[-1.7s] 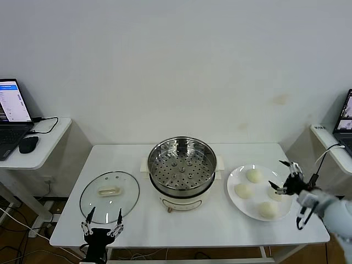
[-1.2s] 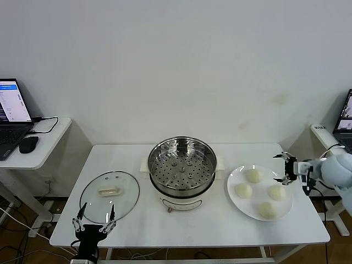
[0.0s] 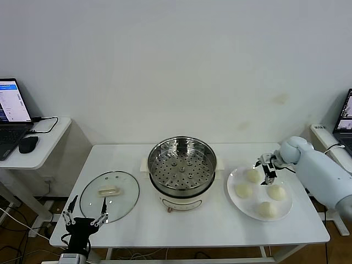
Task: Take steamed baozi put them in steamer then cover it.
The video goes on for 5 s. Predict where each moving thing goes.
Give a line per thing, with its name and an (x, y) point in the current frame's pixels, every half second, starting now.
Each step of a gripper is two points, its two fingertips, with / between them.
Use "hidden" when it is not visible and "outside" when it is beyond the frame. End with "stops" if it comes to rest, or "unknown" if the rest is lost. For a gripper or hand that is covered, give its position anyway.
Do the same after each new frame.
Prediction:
white baozi: (254, 176) (254, 176) (254, 176) (255, 171) (255, 148) (228, 126) (194, 139) (184, 149) (182, 153) stops
robot's left gripper: (77, 195)/(105, 198) (78, 195)/(106, 197) (79, 195)/(108, 197) (80, 193)/(109, 196) (85, 190)/(113, 193) (80, 190)/(108, 193) (73, 191)/(102, 193) (71, 192)/(99, 193) (72, 192)/(100, 193) (73, 190)/(102, 192) (77, 187)/(105, 190)
robot's right gripper: (257, 168)/(262, 185) (257, 169)/(261, 184) (256, 170)/(259, 183) (257, 167)/(260, 179) (258, 142)/(262, 155) (227, 119)/(232, 132) (192, 132)/(201, 143) (180, 144)/(192, 152) (178, 149)/(191, 155) (175, 139)/(192, 148) (215, 129)/(228, 147)

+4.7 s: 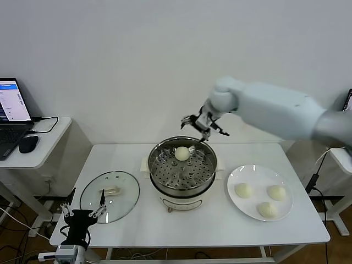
white baozi: (243, 190) (243, 190) (243, 190) (243, 190) (244, 189) (246, 185) (248, 181) (238, 168) (210, 144) (179, 151) (166, 163)
robot's left gripper: (75, 188)/(103, 190) (78, 188)/(106, 191) (80, 190)/(107, 192) (77, 192)/(105, 194) (77, 193)/(104, 195) (78, 194)/(105, 196) (77, 193)/(104, 195) (81, 190)/(108, 193) (78, 189)/(105, 192) (70, 190)/(98, 192) (68, 191)/(96, 192)
robot's right gripper: (183, 129)/(199, 142) (235, 139)/(245, 159) (255, 168)/(264, 189) (254, 180)/(261, 200) (245, 182)/(251, 200) (242, 183)/(246, 199) (245, 185)/(248, 196) (249, 161)/(251, 173) (217, 133)/(219, 146) (179, 146)/(180, 159) (167, 158)/(167, 170)

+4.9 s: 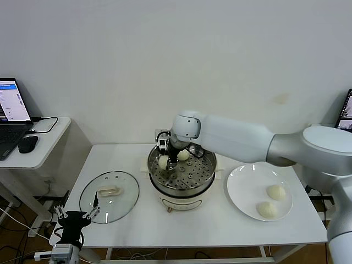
white baozi: (267, 210) (267, 210) (267, 210) (267, 210) (267, 210) (267, 210) (267, 210) (266, 198) (264, 179) (262, 161) (213, 141)
robot's left gripper: (68, 191)/(97, 192) (68, 191)/(96, 192) (72, 190)/(100, 192) (77, 191)/(104, 193) (77, 194)/(104, 196) (76, 196)/(103, 198) (76, 197)/(103, 199) (76, 198)/(103, 199) (77, 196)/(104, 198) (79, 194)/(106, 196) (74, 193)/(102, 195)
robot's right gripper: (168, 157)/(168, 169) (166, 156)/(166, 173) (185, 139)/(188, 158) (238, 152)/(245, 173) (265, 179)/(274, 200) (271, 195)/(279, 216) (270, 199)/(278, 219) (266, 203)/(272, 219) (268, 198)/(272, 212) (263, 159)/(266, 173) (216, 134)/(221, 148)

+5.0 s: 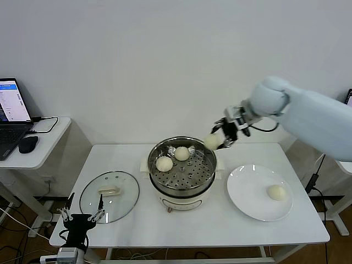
white baozi: (213, 141) (188, 163) (181, 177) (180, 180) stops
white baozi: (276, 193) (276, 193) (276, 193) (276, 193) (276, 193) (276, 193) (276, 193) (276, 193) (276, 193) (276, 191) (278, 180)
robot's left gripper: (74, 193)/(102, 195) (67, 193)/(96, 193) (66, 194)/(95, 194) (66, 193)/(94, 193) (67, 190)/(96, 191) (76, 189)/(103, 191) (75, 191)/(103, 193) stops
robot's right gripper: (216, 134)/(221, 148) (181, 157)/(192, 169) (175, 173)/(189, 180) (173, 177)/(192, 184) (186, 152)/(203, 166) (239, 149)/(249, 170) (275, 170)/(283, 191) (284, 181)/(290, 201) (277, 183)/(281, 201) (276, 185)/(279, 200) (278, 177)/(281, 190)

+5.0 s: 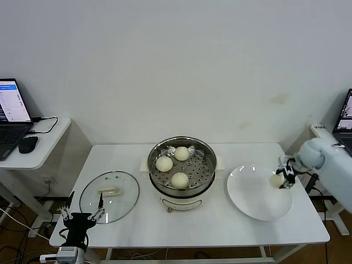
white baozi: (278, 180) (248, 171) (218, 161) (199, 157) (198, 162) (197, 167) stops
robot's left gripper: (73, 192)/(101, 193) (78, 187)/(106, 190) (79, 190)/(107, 192) (77, 192)/(104, 194) (75, 192)/(103, 194) (76, 191)/(103, 193) (78, 193)/(105, 194) (81, 194)/(108, 196) (90, 192)/(107, 203) (103, 183)/(108, 195) (105, 174)/(107, 186)
robot's right gripper: (278, 177)/(281, 190) (261, 143)/(263, 157) (217, 137)/(219, 152) (200, 154)/(200, 168) (199, 159)/(199, 174) (203, 147)/(201, 166) (213, 140)/(204, 159) (229, 136)/(210, 150) (272, 175)/(249, 180) (302, 202)/(277, 201) (313, 215)/(286, 212)

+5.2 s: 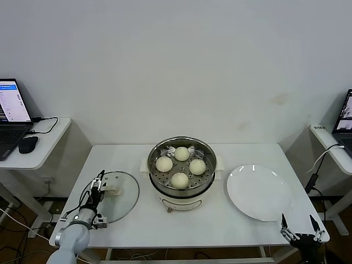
glass lid with cream handle: (109, 197) (108, 195) (100, 189) (95, 175) (118, 163) (149, 159) (168, 155) (177, 158) (181, 161) stops
robot's left gripper: (105, 171)/(106, 184) (106, 173)/(107, 182) (101, 172)/(101, 173) (86, 152)/(87, 154) (109, 140)/(109, 141) (147, 135)/(147, 137) (166, 132)/(166, 134) (176, 135)/(176, 137) (178, 139)/(179, 140) (181, 141)/(181, 142) (180, 142)/(180, 144)
robot's right gripper: (313, 217)/(287, 215) (312, 220)/(285, 218) (308, 219)/(282, 217) (302, 217)/(276, 217) (294, 217)/(269, 217) (281, 218)/(257, 219) (276, 220)/(253, 221) (275, 220)/(252, 223) (273, 222)/(251, 224) stops

